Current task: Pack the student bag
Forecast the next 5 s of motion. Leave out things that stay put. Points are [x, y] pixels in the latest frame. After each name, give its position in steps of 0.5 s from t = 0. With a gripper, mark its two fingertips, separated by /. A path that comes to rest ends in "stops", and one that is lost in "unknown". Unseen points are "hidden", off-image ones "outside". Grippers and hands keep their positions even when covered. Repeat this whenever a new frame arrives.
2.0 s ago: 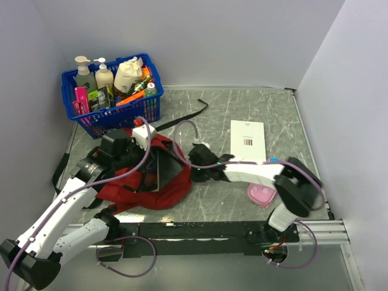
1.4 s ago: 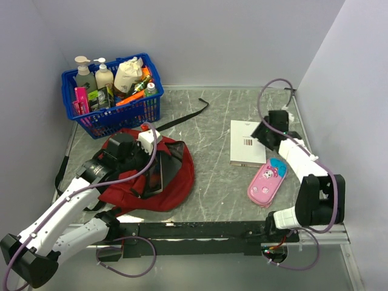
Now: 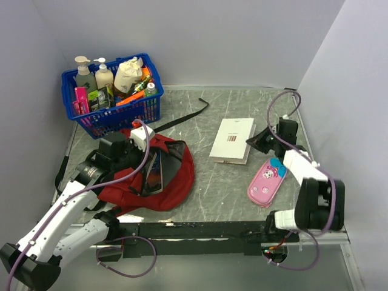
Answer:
white book: [233, 141] [214, 161] [206, 167] [204, 168] [204, 169] [204, 169] [204, 169] [202, 172] [192, 182] [173, 174] [156, 162]
robot's right gripper: [247, 141]/[247, 141] [221, 156]/[221, 156] [201, 164]/[201, 164] [201, 165]/[201, 165] [190, 163]/[200, 161] [192, 157]/[214, 152] [193, 163]/[210, 158] [211, 155]/[221, 155] [196, 170]/[203, 171] [175, 155]/[179, 160] [162, 149]/[167, 154]

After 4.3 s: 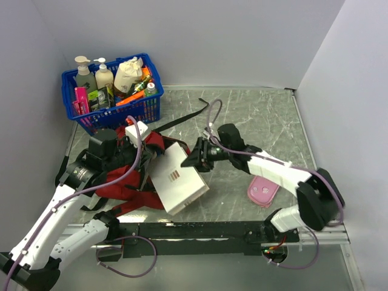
white book: [178, 178] [161, 164] [149, 165] [150, 165] [150, 165] [148, 166] stops
pink pencil case: [267, 182] [267, 182] [267, 182] [267, 182] [267, 182] [267, 182] [267, 182] [267, 182] [267, 182] [261, 180] [237, 173]
robot's right gripper: [181, 165]/[186, 169] [166, 149]/[171, 155] [152, 148]/[158, 153] [157, 163]/[172, 169] [169, 160]/[172, 161] [161, 157]/[163, 158] [148, 154]/[159, 159] [188, 137]/[201, 143] [263, 154]/[277, 169] [268, 169]/[281, 185] [230, 161]/[245, 172]

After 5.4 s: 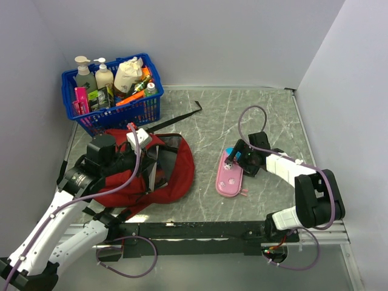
pink pencil case: [230, 172] [218, 167] [209, 159] [181, 153] [173, 159] [167, 162] [161, 164] [161, 166] [161, 167] [163, 168] [169, 172]
robot's right gripper: [226, 161]/[240, 172] [220, 160]/[226, 164] [219, 158]/[220, 159] [184, 133]/[187, 134] [181, 155]/[184, 155] [170, 153]/[173, 154] [162, 157]/[169, 159] [164, 163]/[179, 167] [172, 135]/[187, 136] [184, 146]/[195, 146] [192, 148]/[192, 148]

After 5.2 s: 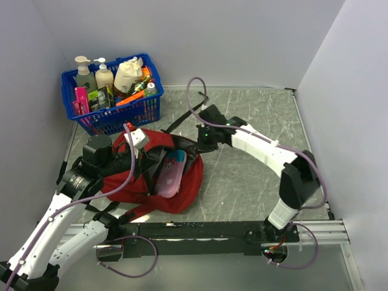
red backpack: [153, 172] [151, 171] [153, 171] [156, 173] [156, 173] [156, 173] [156, 173] [156, 173] [156, 173] [156, 173] [161, 170]
robot's left gripper: [159, 160]/[159, 160] [165, 157]/[168, 162] [165, 153]/[174, 173] [153, 155]/[161, 174] [126, 150]/[141, 165] [121, 164]/[131, 181] [107, 165]/[120, 177] [107, 165]/[120, 176] [111, 167]/[120, 176] [115, 167]/[120, 172] [127, 156]/[127, 156]
robot's right gripper: [197, 152]/[197, 152] [187, 150]/[187, 150] [197, 153]/[197, 153] [213, 135]/[226, 137] [178, 195]/[184, 183] [148, 198]/[151, 187] [144, 202]/[147, 192] [146, 207]/[149, 198] [144, 206]/[146, 201] [142, 204]/[142, 204] [146, 202]/[146, 202]

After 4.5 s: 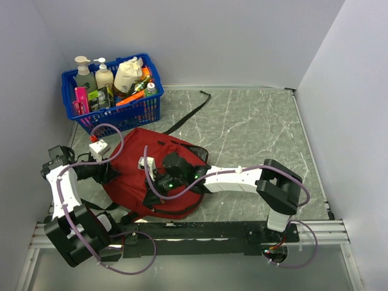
red backpack: [156, 173] [161, 170] [163, 168] [163, 167] [163, 167] [163, 167] [163, 166] [162, 165] [162, 164] [161, 162] [156, 162]
robot's left gripper: [115, 167]/[120, 173] [126, 158]/[126, 158] [128, 140]/[128, 141] [122, 137]/[133, 156] [150, 179]/[150, 199] [160, 191]/[160, 195] [157, 187]/[157, 188] [156, 184]/[156, 184] [152, 179]/[152, 179] [150, 179]/[150, 179] [146, 180]/[147, 190]
robot's right gripper: [142, 204]/[142, 204] [145, 202]/[145, 202] [157, 200]/[157, 200] [157, 199]/[157, 199] [157, 198]/[157, 198] [159, 196]/[159, 196] [164, 195]/[164, 195] [173, 188]/[173, 188] [187, 193]/[189, 189] [197, 210]/[201, 203] [188, 194]/[193, 188]

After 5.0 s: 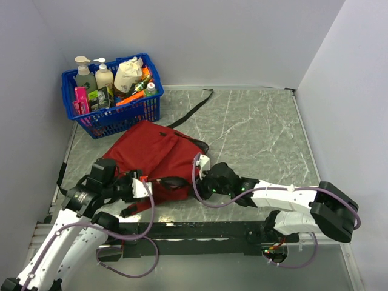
pink pencil case: hidden hidden [177, 165] [177, 164] [178, 164] [178, 164] [178, 164] [178, 164] [177, 166] [177, 168] [180, 172]
robot's left gripper: [145, 178]/[147, 193] [168, 163]/[167, 187] [182, 169]/[182, 191] [179, 169]/[179, 169] [170, 163]/[170, 163] [170, 170]/[170, 170] stops
robot's right gripper: [188, 193]/[193, 187] [184, 181]/[189, 175] [185, 178]/[190, 173] [186, 175]/[191, 169] [195, 177]/[208, 166] [193, 159]/[207, 157] [196, 164]/[208, 164] [191, 169]/[199, 170] [194, 168]/[194, 168] [200, 168]/[200, 168] [207, 171]/[207, 171]

